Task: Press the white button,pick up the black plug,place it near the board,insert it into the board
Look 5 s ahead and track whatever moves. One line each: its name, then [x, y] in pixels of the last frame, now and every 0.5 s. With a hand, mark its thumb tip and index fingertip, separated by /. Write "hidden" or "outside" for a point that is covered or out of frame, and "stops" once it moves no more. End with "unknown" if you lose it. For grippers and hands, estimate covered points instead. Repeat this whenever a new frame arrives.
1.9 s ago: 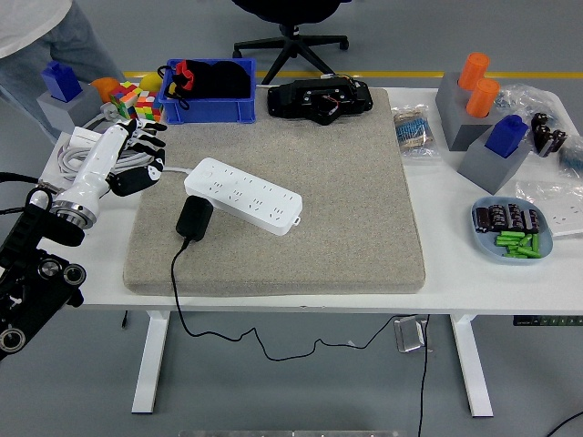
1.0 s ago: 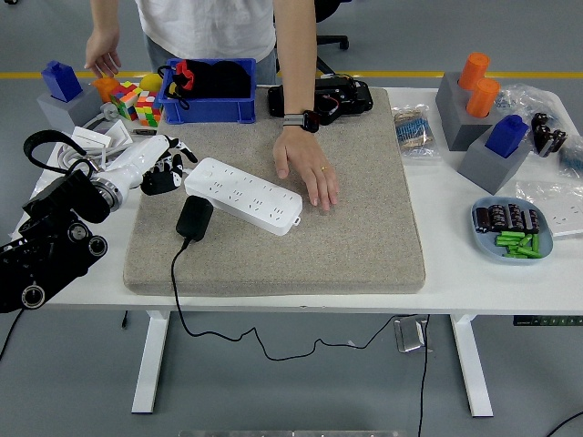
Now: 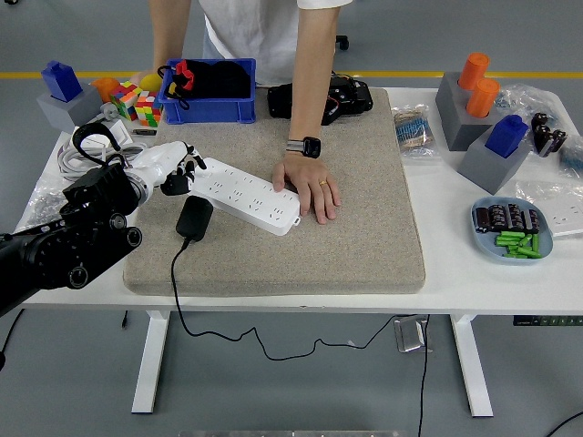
white and black robot hand: [190, 162]/[205, 168] [198, 161]/[212, 167] [197, 163]/[209, 170] [196, 166]/[208, 174] [198, 162]/[210, 169] [196, 137]/[211, 140] [200, 171]/[202, 148] [230, 215]/[204, 170] [202, 225]/[183, 169] [205, 229]/[187, 183] [196, 223]/[185, 177]
human hand on the right: [278, 190]/[303, 215] [278, 190]/[303, 215] [278, 190]/[303, 215] [281, 188]/[303, 215] [281, 188]/[303, 215] [268, 178]/[306, 207] [252, 169]/[297, 194] [257, 173]/[302, 198] [258, 175]/[302, 198] stops

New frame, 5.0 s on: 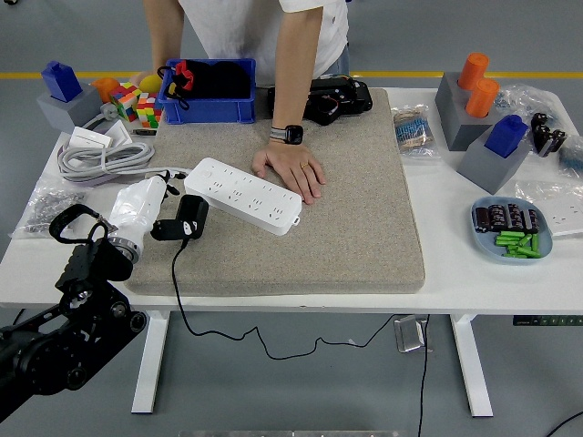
black plug adapter: [191, 217] [193, 217] [193, 217] [194, 218] [193, 218] [193, 218] [195, 218] [197, 217] [192, 215] [194, 205] [205, 190]
white and black robot hand: [196, 223]/[185, 177] [200, 227]/[189, 182] [193, 217]/[184, 169] [212, 228]/[189, 182] [216, 228]/[189, 181] [209, 230]/[189, 185] [210, 230]/[193, 192] [212, 226]/[196, 192] [202, 223]/[189, 193] [203, 211]/[192, 182] [217, 197]/[206, 166]

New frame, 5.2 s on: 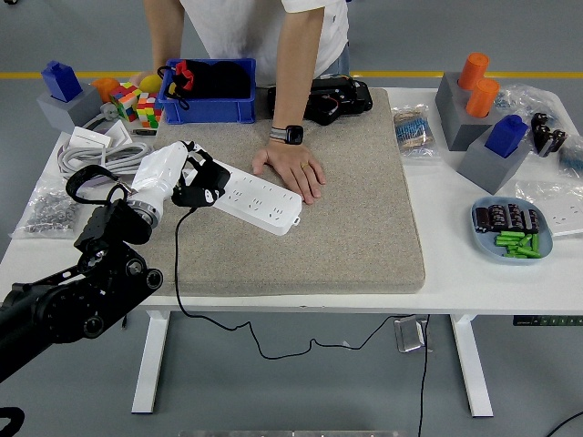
white and black robot hand: [223, 191]/[211, 159] [224, 194]/[212, 162] [221, 197]/[210, 166] [216, 199]/[208, 168] [212, 200]/[205, 168] [213, 201]/[204, 170] [223, 202]/[204, 161] [237, 189]/[204, 145] [239, 175]/[200, 131] [229, 191]/[196, 144] [215, 225]/[192, 178]
human hand on the left: [169, 77]/[142, 84] [169, 77]/[142, 84] [168, 77]/[142, 84] [171, 90]/[145, 98] [189, 142]/[167, 158] [189, 156]/[174, 169] [188, 157]/[173, 169] [193, 161]/[176, 170] [203, 159]/[186, 173] [210, 155]/[194, 173] [213, 152]/[199, 170]
human hand on the right: [257, 173]/[302, 198] [256, 178]/[306, 205] [258, 183]/[305, 207] [259, 184]/[305, 208] [258, 185]/[304, 209] stops

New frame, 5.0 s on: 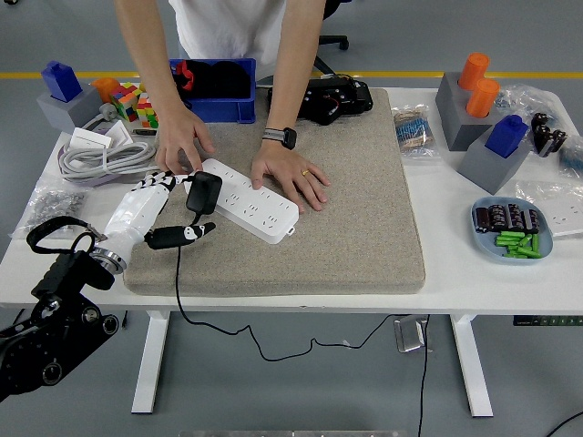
black plug adapter: [204, 192] [204, 192] [204, 192] [207, 189] [210, 186] [210, 186] [214, 180] stops
white and black robot hand: [215, 225]/[192, 178] [218, 228]/[193, 182] [225, 225]/[201, 178] [233, 222]/[210, 176] [240, 219]/[219, 175] [243, 217]/[221, 174] [219, 165]/[198, 121] [167, 143]/[136, 106] [119, 130]/[83, 97] [108, 123]/[70, 91] [98, 130]/[62, 100]
human hand on the left: [213, 152]/[199, 170] [162, 104]/[158, 123] [153, 96]/[151, 110] [152, 84]/[149, 100] [148, 66]/[144, 82] [139, 7]/[135, 20] [156, 12]/[155, 19] outside outside outside outside
human hand on the right: [256, 188]/[302, 212] [256, 188]/[302, 212] [256, 188]/[302, 212] [256, 188]/[302, 212] [257, 188]/[302, 212] [258, 189]/[300, 216] [261, 177]/[306, 198] [210, 113]/[237, 132] [122, 11]/[117, 24] outside outside

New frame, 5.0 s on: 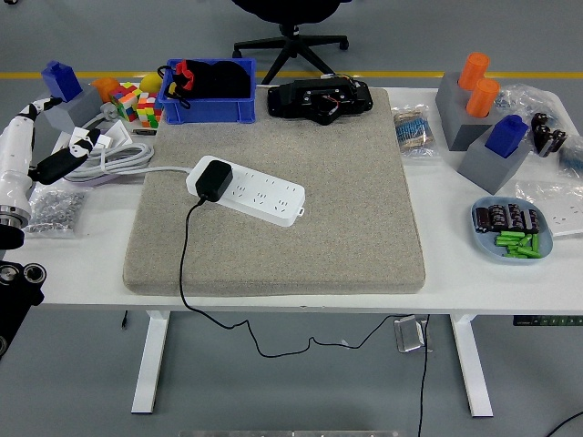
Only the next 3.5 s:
white and black robot hand: [98, 130]/[62, 100] [95, 139]/[60, 110] [94, 145]/[58, 117] [94, 144]/[59, 117] [95, 142]/[61, 115] [98, 142]/[63, 115] [100, 141]/[66, 113] [102, 139]/[67, 111]

